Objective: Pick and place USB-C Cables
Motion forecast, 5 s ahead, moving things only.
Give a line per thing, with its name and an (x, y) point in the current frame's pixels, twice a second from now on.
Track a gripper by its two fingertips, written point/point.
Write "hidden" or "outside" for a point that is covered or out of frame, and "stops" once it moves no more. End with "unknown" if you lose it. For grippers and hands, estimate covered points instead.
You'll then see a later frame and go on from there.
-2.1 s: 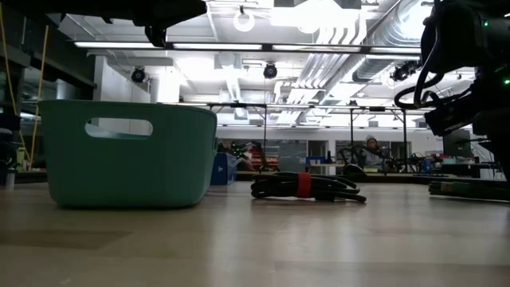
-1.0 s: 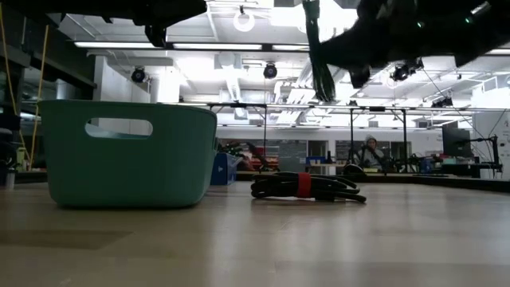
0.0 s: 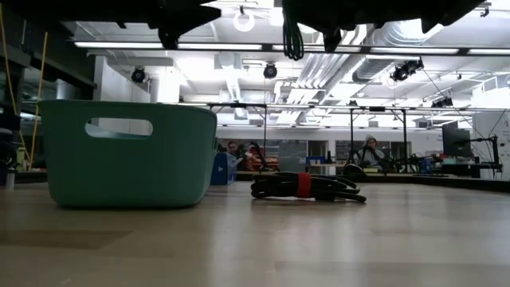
green coiled cable: (290, 11) (276, 15) (263, 18) (259, 20) (252, 22) (213, 25) (193, 14) (190, 11) (190, 10) (187, 6) hidden
robot's left gripper: (219, 11)/outside (258, 11)/outside (259, 5)/outside (260, 1)/outside (258, 5)/(258, 5) (219, 19)/(219, 19) outside outside outside outside (178, 12)/(178, 12)
robot's right gripper: (285, 11)/(285, 12) (258, 11)/(258, 12) (254, 15)/(254, 16) (254, 15)/(254, 16) (255, 11)/(253, 24) (288, 11)/(284, 29) outside/(337, 20) stops

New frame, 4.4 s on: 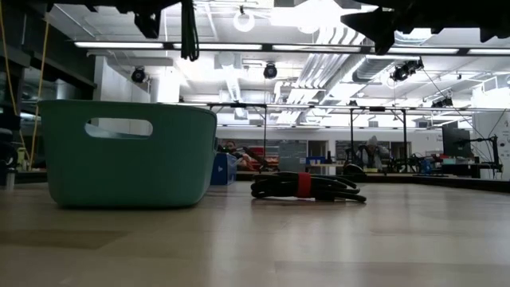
green plastic basket: (127, 154) (127, 154) (127, 154) (127, 154) (122, 149) (119, 146) (119, 145) (120, 147) (123, 150) stops
robot's left gripper: outside outside (184, 54)/(184, 54) (175, 135)/(175, 135) (163, 166)/(163, 166) (167, 166)/(161, 169) (173, 164)/(152, 172) (176, 162)/(150, 173) (182, 125)/(157, 133) (200, 28)/(188, 29) outside
robot's right gripper: outside/(340, 19) outside/(340, 20) (347, 1)/(340, 21) (347, 2)/(340, 23) (347, 4)/(340, 24) (347, 4)/(340, 24) stops

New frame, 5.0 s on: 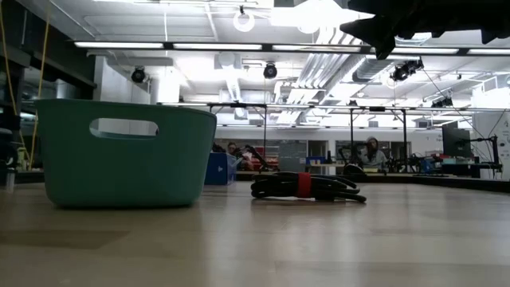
robot's left gripper: outside (185, 4)/outside stops
robot's right gripper: (347, 8)/(340, 27) (347, 8)/(340, 27) (347, 10)/(340, 29) (347, 10)/(340, 29) (347, 10)/(340, 29) (346, 11)/(340, 32) (318, 88)/(312, 108) (306, 126)/(298, 139) (303, 151)/(297, 151) (304, 175)/(299, 169) (308, 203)/(302, 193)

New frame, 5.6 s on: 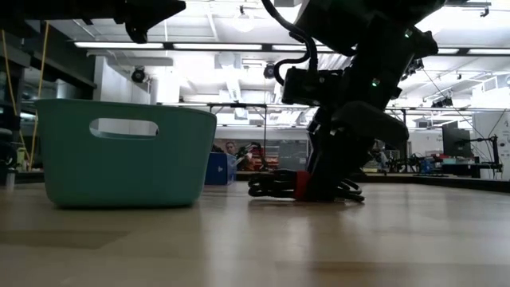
black coiled cable with red strap: (304, 186) (329, 185) (356, 131) (326, 63) (302, 10) (301, 10) (301, 12) (301, 14) (301, 14) (265, 18) (242, 21)
robot's left gripper: (184, 2)/outside (185, 5)/outside (185, 5)/outside (185, 4)/outside (185, 4)/outside (185, 5)/outside (185, 5)/outside (185, 5)/outside (185, 5)/outside (214, 17)/(215, 4) (233, 17)/(234, 5)
robot's right gripper: (311, 204)/(309, 200) (336, 197)/(333, 194) (349, 142)/(348, 143) (302, 11)/(301, 15) (297, 14)/(296, 18) (296, 14)/(296, 18) (296, 18)/(295, 21) (296, 19)/(295, 23) (296, 20)/(295, 23) (258, 27)/(258, 31) (237, 25)/(237, 29)

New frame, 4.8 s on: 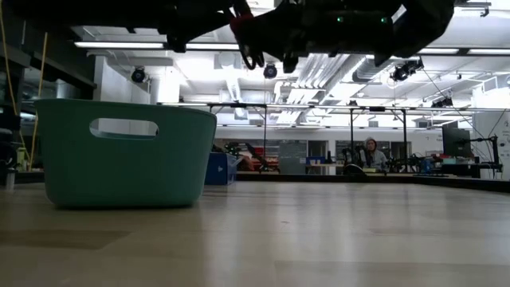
black coiled cable with red strap: (242, 22) (242, 20) (243, 20) (244, 23) (245, 23) (244, 25) (233, 26) (201, 22) (193, 18) (187, 15) (180, 12)
robot's left gripper: (231, 18)/(232, 6) (238, 7)/outside (265, 18)/(267, 4) (265, 16)/(265, 15) (265, 17)/(265, 16) (265, 16)/(265, 15) (259, 23)/(259, 23) (221, 26)/(221, 25) (221, 18)/(221, 18) (197, 19)/(197, 18) (196, 19)/(196, 18)
robot's right gripper: (237, 28)/(237, 32) (237, 25)/(237, 29) (237, 26)/(237, 30) (237, 28)/(237, 32) (237, 27)/(237, 38) (237, 24)/(238, 44) (265, 16)/(261, 37) (291, 16)/(286, 35) outside/(350, 16) outside/(361, 7) outside/(361, 7)

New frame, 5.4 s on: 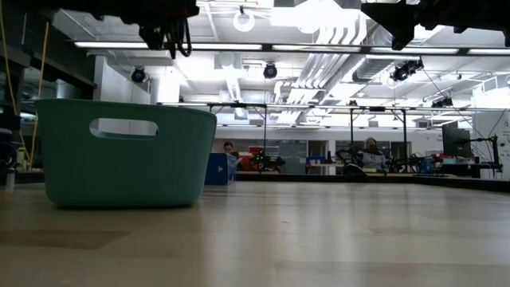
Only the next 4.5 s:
black coiled cable with red strap: (175, 10) (158, 31) (148, 45) hidden hidden hidden hidden hidden hidden hidden
robot's left gripper: (197, 9)/(197, 8) (183, 25)/(182, 25) (181, 91)/(180, 91) (173, 152)/(172, 152) (169, 165)/(167, 165) (175, 163)/(171, 164) (176, 163)/(171, 165) (180, 162)/(170, 165) (181, 162)/(161, 168) (162, 159)/(138, 165)

